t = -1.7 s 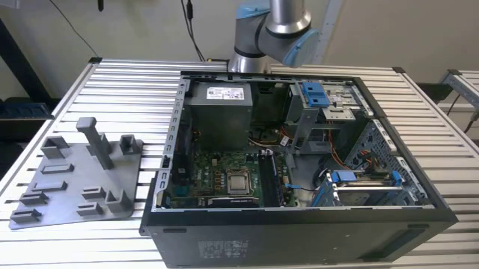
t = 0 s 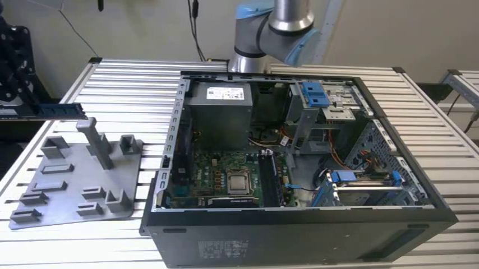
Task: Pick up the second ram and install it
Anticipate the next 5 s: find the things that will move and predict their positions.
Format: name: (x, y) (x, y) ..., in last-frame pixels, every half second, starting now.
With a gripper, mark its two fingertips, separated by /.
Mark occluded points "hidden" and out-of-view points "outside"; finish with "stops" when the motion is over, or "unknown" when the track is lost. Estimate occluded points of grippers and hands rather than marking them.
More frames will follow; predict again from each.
RAM stick with white label: (31, 111) (38, 112) (45, 112) (56, 112) (69, 112) (80, 112) (87, 112) (95, 112) (101, 112) (107, 112) (113, 112)
gripper: (32, 113)/(31, 115) (40, 113)/(39, 115) (46, 113)/(45, 115) (57, 113)/(56, 115) (71, 113)/(70, 115) (83, 113)/(82, 115) (91, 113)/(91, 115) (97, 113)/(96, 115) (104, 113)/(103, 115) (111, 113)/(111, 115) (115, 112)/(115, 114)

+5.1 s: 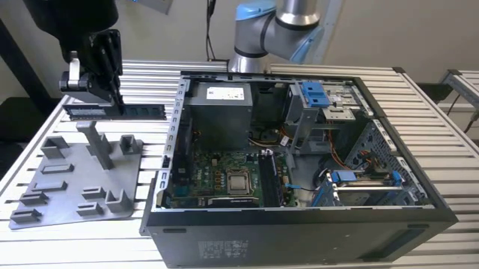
RAM stick with white label: (115, 112) (125, 112) (136, 112) (146, 112) (158, 112) (170, 112) (182, 113) (194, 113) (208, 113) (223, 113) (237, 113)
gripper: (116, 112)/(116, 114) (127, 112)/(126, 114) (138, 112)/(137, 114) (149, 112)/(148, 114) (158, 112)/(158, 114) (170, 112)/(170, 114) (181, 112)/(181, 114) (195, 112)/(195, 114) (209, 112)/(209, 114) (224, 112)/(224, 114) (238, 112)/(238, 114)

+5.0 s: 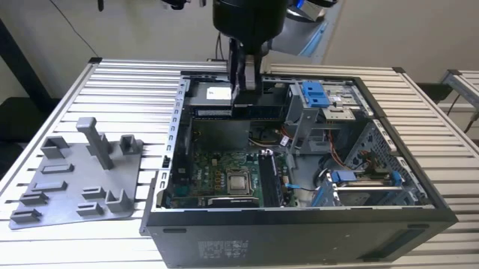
RAM stick with white label: (237, 113) (251, 113) (264, 113) (275, 113) (285, 113) (295, 113) (299, 113) (301, 113) (300, 112) (299, 108) (297, 103)
gripper: (238, 112)/(238, 114) (252, 112)/(253, 114) (263, 112)/(264, 114) (275, 112)/(276, 114) (286, 112)/(287, 114) (296, 112)/(297, 114) (300, 112)/(301, 114) (300, 112)/(301, 114) (300, 111)/(301, 113) (299, 107)/(299, 109) (296, 101)/(297, 103)

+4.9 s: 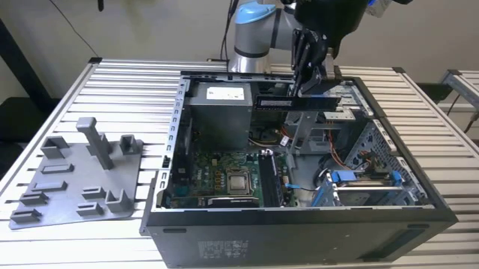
RAM stick with white label: (297, 104) (295, 97) (293, 91) (291, 86) stops
gripper: (297, 102)/(297, 104) (295, 96)/(295, 97) (292, 89)/(293, 91) (290, 84)/(291, 86) stops

